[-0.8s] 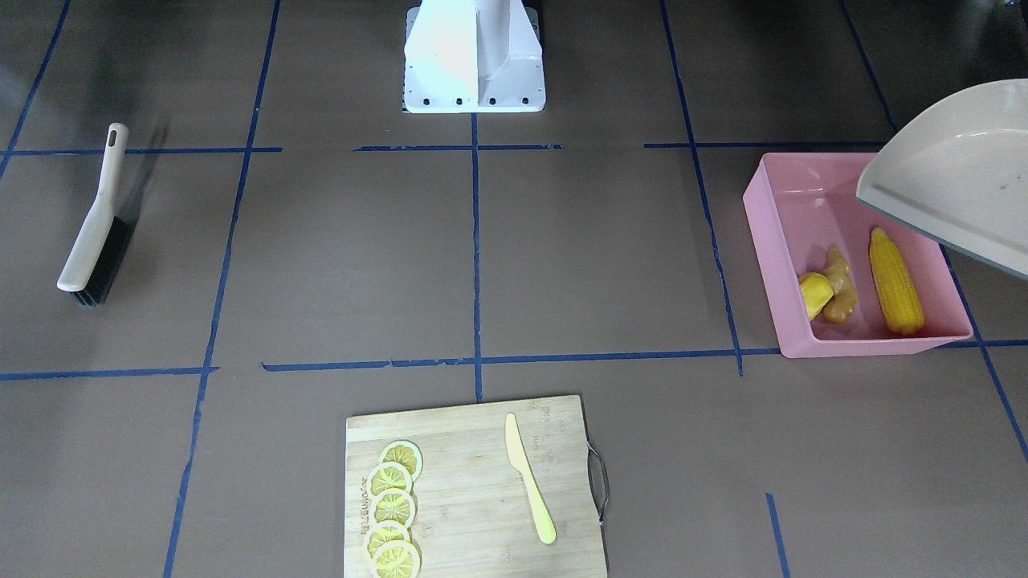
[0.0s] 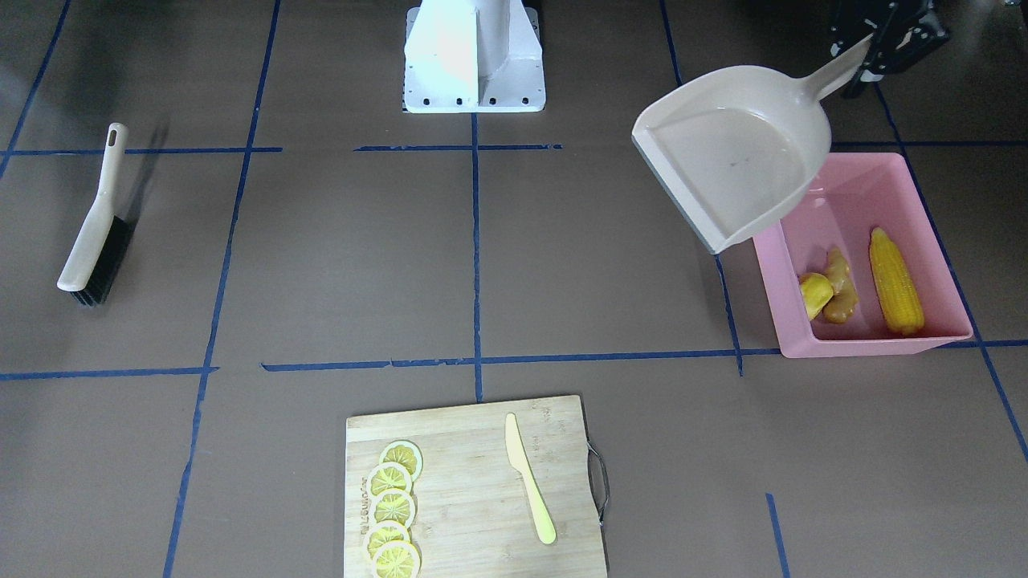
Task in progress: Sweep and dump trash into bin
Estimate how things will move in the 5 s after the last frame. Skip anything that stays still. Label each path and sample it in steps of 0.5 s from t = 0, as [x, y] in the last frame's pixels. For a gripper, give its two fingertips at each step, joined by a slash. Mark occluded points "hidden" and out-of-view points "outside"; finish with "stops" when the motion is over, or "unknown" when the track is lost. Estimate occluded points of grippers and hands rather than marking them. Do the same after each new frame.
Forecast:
white plastic dustpan: [742, 148] [673, 171] [607, 195] [589, 204] [572, 213] [569, 220] [569, 225] stops
robot's left gripper: [854, 99]/[836, 85] [743, 137]/[734, 119] [693, 192]/[690, 174] [660, 207]/[658, 189] [647, 216]/[645, 199] [637, 230]/[635, 213] [647, 237]/[641, 199] [678, 194]/[663, 142] [805, 192]/[764, 142] [1018, 227]/[944, 202] outside

